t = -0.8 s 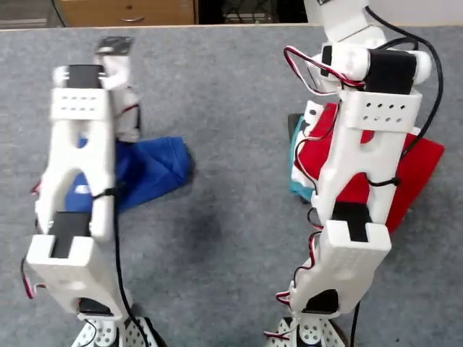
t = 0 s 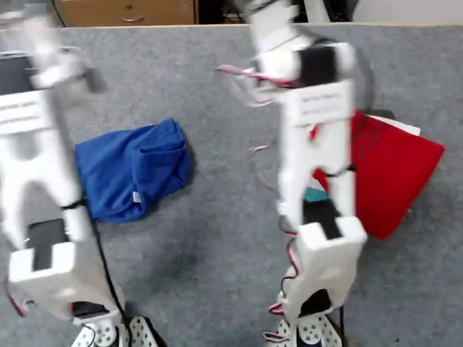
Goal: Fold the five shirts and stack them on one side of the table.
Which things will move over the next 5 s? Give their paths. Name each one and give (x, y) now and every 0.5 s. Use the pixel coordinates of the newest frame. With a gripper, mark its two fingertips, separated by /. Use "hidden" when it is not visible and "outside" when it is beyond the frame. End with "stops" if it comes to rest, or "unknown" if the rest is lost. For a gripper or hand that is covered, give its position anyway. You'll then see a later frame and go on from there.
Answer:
blue shirt: (130, 171) (129, 172) (129, 174) (140, 172) (140, 172) (139, 172) (134, 171) (242, 140) (349, 138) (358, 158) (362, 159)
left gripper: (100, 88)/(61, 94) outside outside outside (48, 178)/(28, 187) (10, 202)/(1, 213) outside outside (21, 202)/(11, 208) (59, 204)/(49, 208) (105, 229)/(94, 230)
right gripper: (266, 93)/(281, 88) (124, 172)/(146, 158) (154, 173)/(163, 168) (201, 179)/(211, 173) (183, 176)/(203, 166) (147, 182)/(170, 177) (148, 176)/(158, 172) (242, 133)/(253, 132) (374, 146)/(382, 151) (397, 169)/(406, 176) (386, 192)/(395, 198)

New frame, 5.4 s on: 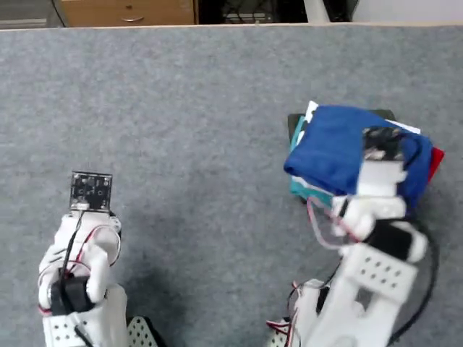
left gripper: (110, 244)/(100, 244) (113, 259)/(103, 259) stops
right gripper: (349, 226)/(360, 228) (313, 247)/(323, 248) (310, 253)/(321, 254) (308, 257)/(319, 259) stops

